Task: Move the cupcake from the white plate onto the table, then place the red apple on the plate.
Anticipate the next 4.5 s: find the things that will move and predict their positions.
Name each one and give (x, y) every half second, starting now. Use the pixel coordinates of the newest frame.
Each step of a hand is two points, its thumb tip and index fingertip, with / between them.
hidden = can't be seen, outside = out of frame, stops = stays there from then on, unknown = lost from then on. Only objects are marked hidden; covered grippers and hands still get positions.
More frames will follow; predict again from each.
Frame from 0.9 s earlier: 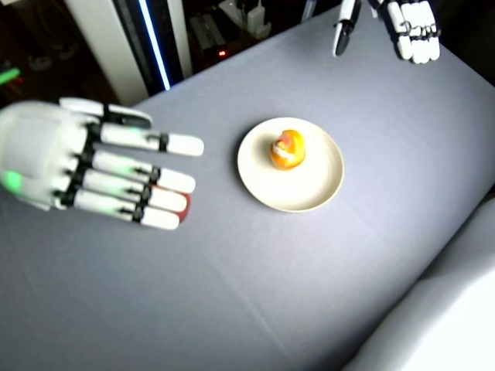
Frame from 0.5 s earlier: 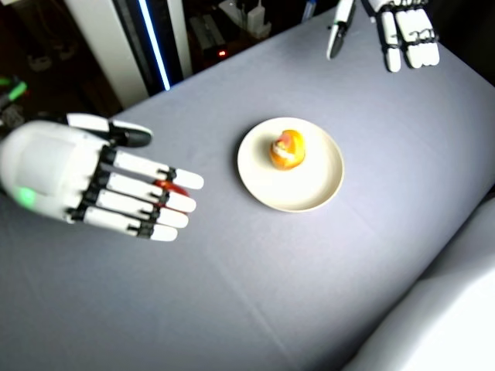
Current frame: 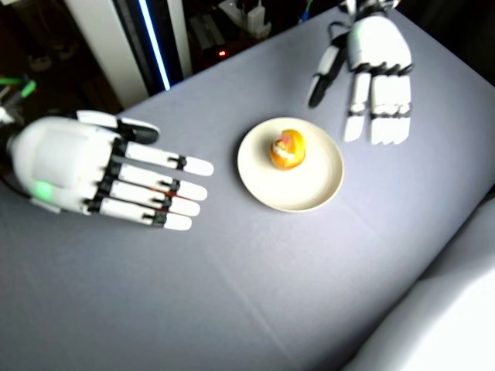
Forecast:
orange frosted cupcake: (287, 150) (287, 150) (288, 148) (297, 140) (333, 105) (346, 90) (349, 94) stops
left robot hand: (158, 135)/(212, 169) (162, 131)/(218, 159) (163, 134)/(218, 161) (163, 138)/(218, 163) (163, 138)/(217, 165) (153, 143)/(209, 177) (140, 162)/(202, 209) (139, 182)/(193, 213) (230, 157)/(276, 170) (285, 143)/(326, 145)
right robot hand: (312, 106)/(350, 140) (284, 125)/(308, 172) (287, 127)/(303, 169) (296, 123)/(306, 160) (327, 95)/(341, 125) (336, 85)/(353, 110) (324, 84)/(376, 112) (324, 71)/(391, 83) (318, 65)/(389, 74) (315, 61)/(387, 68)

